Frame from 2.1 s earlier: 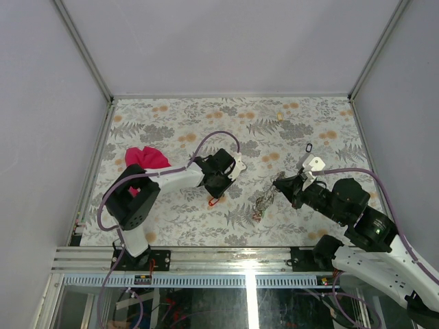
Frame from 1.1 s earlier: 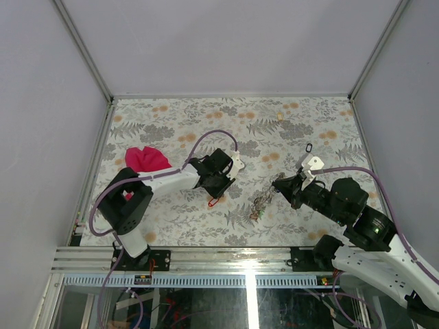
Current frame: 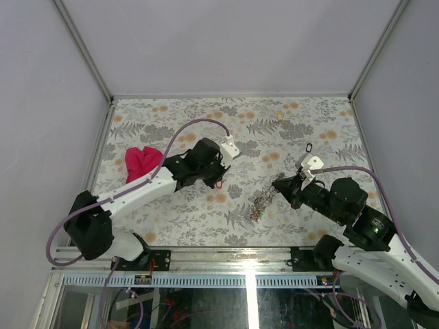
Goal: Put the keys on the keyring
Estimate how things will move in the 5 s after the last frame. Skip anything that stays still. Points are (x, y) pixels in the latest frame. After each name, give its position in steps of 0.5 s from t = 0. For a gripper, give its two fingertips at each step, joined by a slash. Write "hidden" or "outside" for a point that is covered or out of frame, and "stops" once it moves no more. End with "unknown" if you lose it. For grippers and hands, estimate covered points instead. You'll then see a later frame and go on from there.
key with red tag: (219, 183) (233, 171) (232, 170) (230, 172) (228, 174) (227, 176) (227, 177) (228, 176) (230, 173) (232, 170) (234, 171)
large keyring with keys: (265, 196) (254, 203) (247, 204) (245, 200) (237, 196) (234, 194) (237, 194) (237, 192) (237, 187) (237, 181) (238, 183)
robot's left gripper: (222, 179)/(222, 179) (234, 165)/(234, 165) (233, 166)/(233, 167) (234, 166)/(234, 166) (230, 168)/(230, 168) (228, 173)/(228, 173) (228, 174)/(228, 174) (228, 174)/(228, 174) (230, 172)/(230, 173) (226, 155)/(227, 164) (230, 152)/(230, 164)
robot's right gripper: (273, 182)/(273, 182) (260, 189)/(260, 189) (252, 189)/(252, 189) (258, 197)/(258, 197) (247, 189)/(247, 189) (237, 177)/(237, 177) (235, 172)/(235, 172) (235, 169)/(235, 169) (237, 164)/(237, 164) (241, 160)/(241, 160) (244, 161)/(244, 161)

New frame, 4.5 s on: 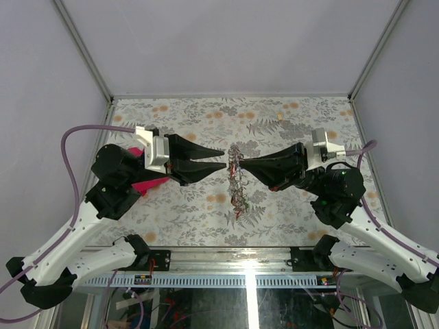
key with red tag: (233, 169) (234, 171) (235, 172) (237, 172) (239, 172) (238, 178) (233, 187) (230, 193) (231, 193) (233, 193) (236, 192)
large keyring with keys: (237, 181) (238, 183) (240, 186) (240, 186) (244, 185) (243, 189) (234, 199) (232, 207) (234, 205) (235, 206) (237, 208)
robot's left gripper: (226, 154)/(227, 163) (230, 152)/(230, 164) (238, 154)/(238, 164) (242, 157)/(242, 164) (244, 162)/(244, 163) (246, 171)/(246, 171) (235, 189)/(235, 189) (233, 189)/(233, 190) (234, 190)/(234, 190) (233, 185)/(234, 191) (231, 180)/(231, 191)
robot's right gripper: (242, 160)/(242, 160) (244, 161)/(244, 161) (245, 161)/(245, 161) (244, 160)/(244, 160) (246, 160)/(246, 160) (258, 173)/(261, 160) (244, 190)/(246, 179) (237, 193)/(237, 185) (234, 191)/(234, 187) (234, 189)/(234, 189) (240, 191)/(240, 191)

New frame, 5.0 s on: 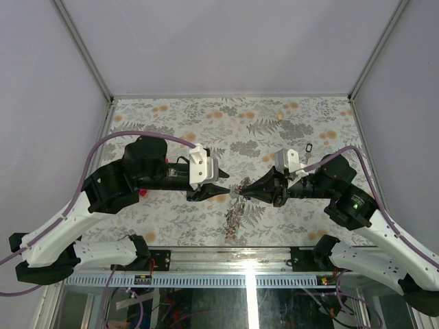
key with red tag: (236, 192) (237, 197) (237, 199) (236, 199) (237, 200) (238, 199) (239, 199) (240, 190) (242, 180) (242, 174) (239, 174)
large keyring with keys: (237, 208) (236, 213) (238, 215) (239, 215) (239, 214) (239, 211) (239, 212) (240, 203) (241, 194) stops
robot's left gripper: (231, 180)/(232, 191) (237, 186)/(236, 200) (249, 193)/(245, 207) (244, 196)/(241, 208) (240, 196)/(238, 206) (238, 199)/(237, 203) (238, 199)/(238, 199) (238, 192)/(238, 193) (243, 178)/(243, 178) (245, 167)/(246, 171) (236, 162)/(237, 170)
robot's right gripper: (240, 191)/(240, 191) (240, 197)/(240, 197) (241, 200)/(241, 200) (241, 199)/(241, 199) (242, 198)/(242, 198) (242, 198)/(242, 198) (242, 197)/(242, 197) (245, 189)/(245, 189) (246, 175)/(246, 175) (249, 167)/(249, 167) (245, 172)/(245, 172)

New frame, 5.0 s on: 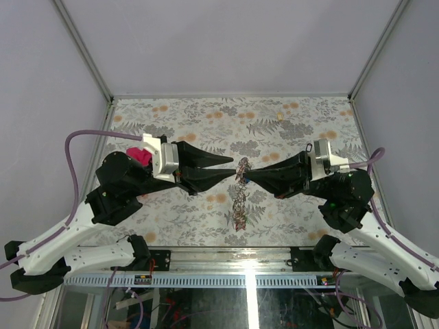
key with red tag: (239, 174) (239, 176) (238, 177) (239, 178) (240, 180) (240, 181) (241, 182) (239, 184) (233, 186) (230, 187) (229, 187)
large keyring with keys: (241, 193) (241, 194) (242, 194) (241, 195) (241, 195) (242, 195) (241, 195) (238, 196) (233, 199) (230, 201) (229, 201)
robot's left gripper: (236, 161)/(237, 170) (245, 169)/(246, 179) (246, 174)/(247, 179) (244, 172)/(245, 181) (244, 174)/(245, 180) (245, 176)/(245, 179) (245, 177)/(245, 177) (243, 179)/(243, 179) (236, 182)/(236, 182) stops
robot's right gripper: (245, 172)/(245, 172) (244, 173)/(244, 173) (244, 173)/(244, 173) (244, 173)/(244, 173) (246, 174)/(246, 174) (246, 174)/(246, 174) (246, 174)/(246, 174) (259, 174)/(261, 165) (246, 179)/(249, 169) (237, 184)/(239, 175) (235, 183)/(236, 178)

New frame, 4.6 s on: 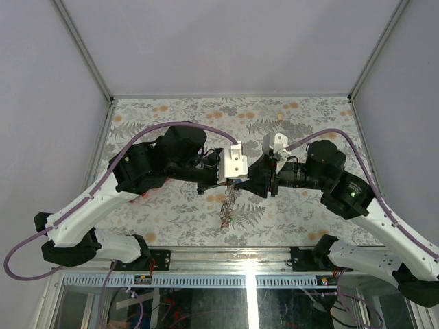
key with red tag: (230, 187) (229, 187) (233, 188) (236, 191) (238, 192) (240, 188) (241, 188) (241, 190) (240, 186) stops
large keyring with keys: (229, 201) (229, 201) (234, 201) (237, 205) (239, 206) (241, 205) (240, 206) (240, 205) (242, 199) (244, 195) (243, 195)
robot's left gripper: (233, 182)/(233, 183) (233, 182)/(233, 182) (231, 179)/(231, 185) (232, 180)/(232, 190) (236, 186)/(236, 196) (239, 187)/(239, 193) (240, 190)/(240, 191) (239, 190)/(239, 190) (241, 189)/(241, 189) (241, 181)/(241, 186) (241, 170)/(243, 180)
robot's right gripper: (236, 185)/(238, 175) (234, 182)/(235, 181) (238, 184)/(238, 184) (241, 190)/(241, 190) (243, 190)/(243, 190) (243, 190)/(243, 190) (244, 190)/(244, 190) (245, 188)/(245, 188) (243, 179)/(243, 179) (246, 175)/(246, 175) (248, 175)/(248, 175)

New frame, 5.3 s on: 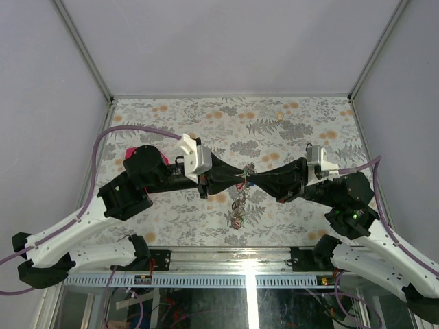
key with red tag: (240, 184) (241, 187) (243, 185) (238, 190) (233, 195) (232, 195) (231, 196) (234, 196) (242, 195) stops
large keyring with keys: (242, 196) (246, 195) (248, 197) (241, 203) (234, 209) (233, 209) (233, 208) (237, 207) (243, 205) (245, 204) (244, 202)
robot's left gripper: (246, 174)/(247, 179) (249, 180)/(249, 183) (250, 181)/(250, 182) (242, 192)/(242, 192) (238, 193)/(238, 193) (238, 193)/(238, 194) (237, 193)/(237, 193) (237, 187)/(236, 194) (235, 183)/(235, 191) (240, 180)/(241, 191) (246, 185)/(246, 196)
robot's right gripper: (248, 175)/(248, 175) (248, 177)/(248, 177) (250, 178)/(250, 176) (252, 189)/(253, 179) (242, 194)/(242, 184) (239, 195)/(239, 185) (238, 191)/(238, 189) (241, 190)/(241, 190) (248, 189)/(248, 189) (251, 185)/(251, 185) (251, 184)/(251, 184)

